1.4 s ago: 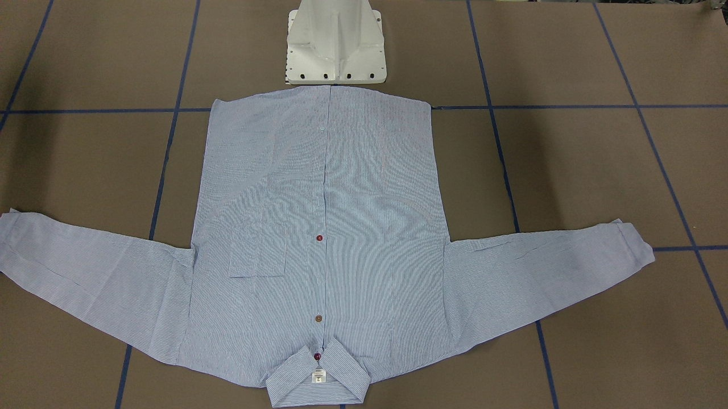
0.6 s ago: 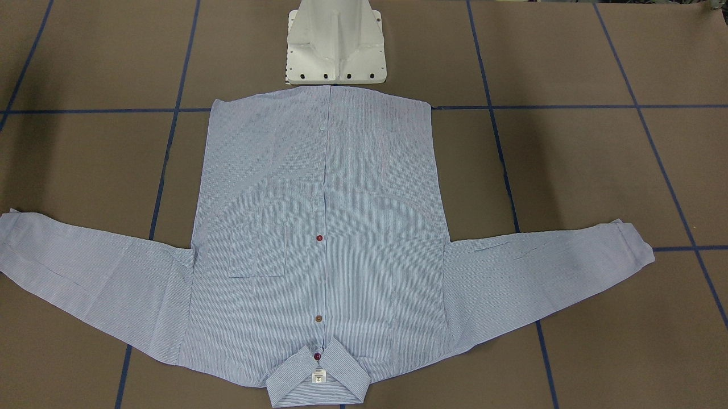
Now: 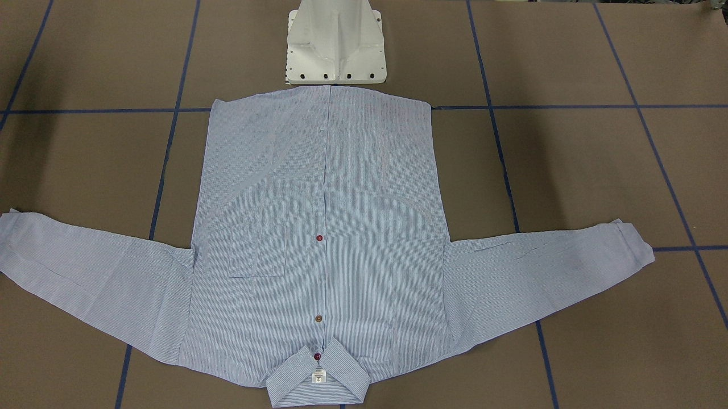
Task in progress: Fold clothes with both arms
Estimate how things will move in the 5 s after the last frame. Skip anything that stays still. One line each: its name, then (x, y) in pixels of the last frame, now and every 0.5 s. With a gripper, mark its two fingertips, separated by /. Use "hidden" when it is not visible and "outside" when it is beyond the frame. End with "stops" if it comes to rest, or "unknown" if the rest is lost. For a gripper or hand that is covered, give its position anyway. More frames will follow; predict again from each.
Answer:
light blue striped shirt: (320, 250) (320, 250) (320, 250) (320, 250) (320, 250) (320, 250) (320, 250) (320, 250) (331, 250) (345, 250) (350, 248)
robot's right gripper: outside outside outside outside (12, 226)/outside (23, 224)/outside (17, 220)/(8, 217) (15, 213)/(15, 213) (68, 241)/(68, 241) (205, 258)/(204, 258) (336, 270)/(335, 270)

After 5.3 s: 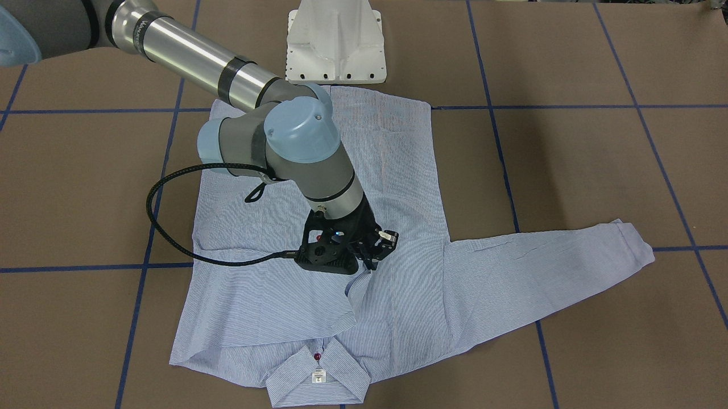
robot's left gripper: outside outside outside outside outside/(721, 198) (699, 219)/(666, 217) (652, 221)/(628, 220) (639, 222)/(619, 221) (634, 229)/(617, 228) (628, 230)/(622, 229) (608, 240)/(608, 240)
robot's right gripper: (372, 267)/(372, 267) (386, 260)/(385, 260) (395, 254)/(395, 254) (414, 245)/(393, 245) (409, 244)/(365, 243) (302, 259)/(261, 257) (220, 265)/(179, 265) (206, 265)/(165, 265) (200, 262)/(160, 262) (201, 261)/(161, 261) (194, 259)/(154, 260)

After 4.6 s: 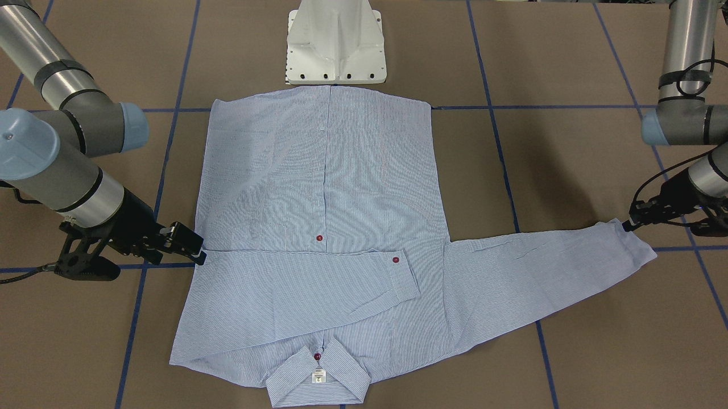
light blue striped shirt: (354, 247) (344, 245) (334, 244) (326, 243) (323, 242) stops
robot's left gripper: (625, 229)/(623, 229) (599, 247)/(599, 247) (467, 269)/(467, 269) (323, 263)/(323, 263) (269, 243)/(269, 243) (257, 232)/(257, 232) (253, 230)/(241, 231) (278, 209)/(245, 212) (367, 172)/(336, 170) (420, 173)/(390, 172) (432, 178)/(402, 177)
robot's right gripper: (202, 261)/(162, 261) (186, 260)/(146, 260) (129, 264)/(88, 267) (107, 266)/(64, 270) (105, 266)/(62, 270) (103, 265)/(61, 268) (102, 264)/(61, 267) (131, 254)/(91, 256) (207, 204)/(172, 199) (225, 134)/(198, 123) (228, 106)/(202, 92)

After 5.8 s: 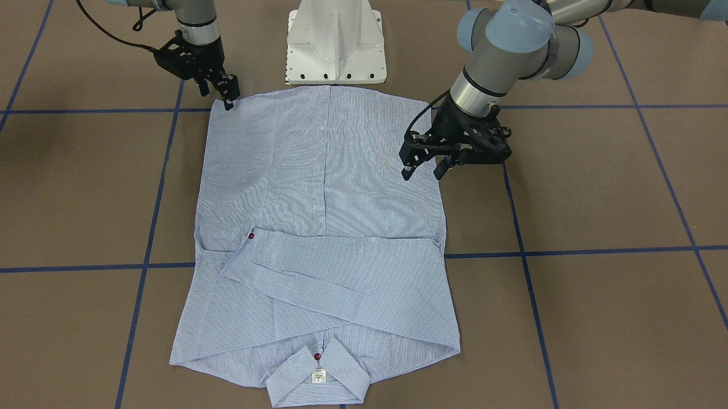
robot's left gripper: (435, 178)/(405, 178) (435, 178)/(405, 178) (435, 178)/(405, 178) (456, 165)/(428, 166) (452, 133)/(428, 137) (436, 111)/(414, 117) (436, 106)/(416, 112) (435, 105)/(416, 111) (435, 107)/(418, 112) (429, 110)/(423, 111) (422, 103)/(421, 103)
robot's right gripper: (229, 109)/(207, 96) (231, 110)/(212, 99) (220, 105)/(220, 105) (221, 97)/(220, 97) stops

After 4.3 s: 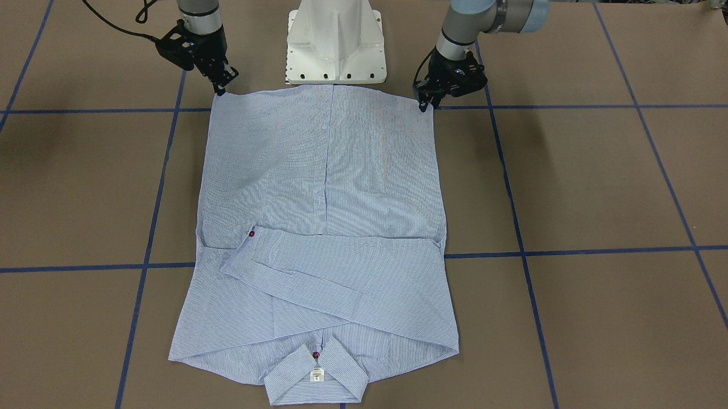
light blue striped shirt: (320, 239) (320, 237) (320, 235) (320, 234) (320, 243) (320, 253) (320, 265) (320, 279) (320, 292) (320, 297) (320, 298)
robot's left gripper: (433, 108)/(420, 112) (424, 107)/(424, 107) (421, 90)/(421, 90) (422, 84)/(422, 84) (436, 106)/(436, 106) (448, 122)/(448, 122) (454, 170)/(454, 170) (469, 234)/(469, 234) (468, 287)/(468, 287) (463, 318)/(463, 319) (473, 330)/(473, 331)
robot's right gripper: (221, 95)/(221, 94) (221, 95)/(221, 94) (218, 97)/(217, 96) (211, 102)/(211, 102) (203, 117)/(202, 117) (199, 122)/(199, 122) (196, 166)/(196, 166) (167, 230)/(167, 230) (167, 271)/(167, 270) (169, 293)/(169, 292) (178, 319)/(178, 318)

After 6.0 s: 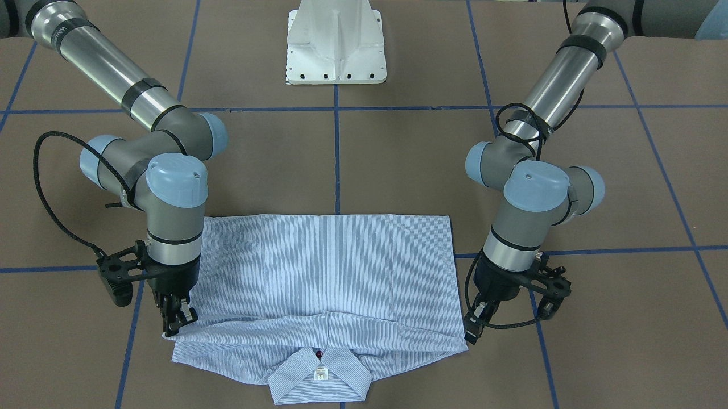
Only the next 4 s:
light blue striped shirt: (321, 300) (321, 300) (321, 300) (321, 300) (321, 300) (321, 300) (321, 299) (304, 263) (278, 209)
robot's left gripper: (473, 338)/(472, 340) (480, 337)/(473, 347) (490, 328)/(483, 336) (495, 324)/(487, 332) (499, 322)/(491, 330) (500, 321)/(493, 329) (499, 320)/(492, 327) (489, 311)/(481, 318) (464, 272)/(456, 277)
robot's right gripper: (171, 334)/(170, 333) (180, 340)/(171, 325) (196, 283)/(184, 270) (191, 241)/(178, 227) (201, 235)/(188, 220) (204, 234)/(193, 222) (202, 226)/(201, 226) (207, 167)/(206, 167) (222, 93)/(222, 92)

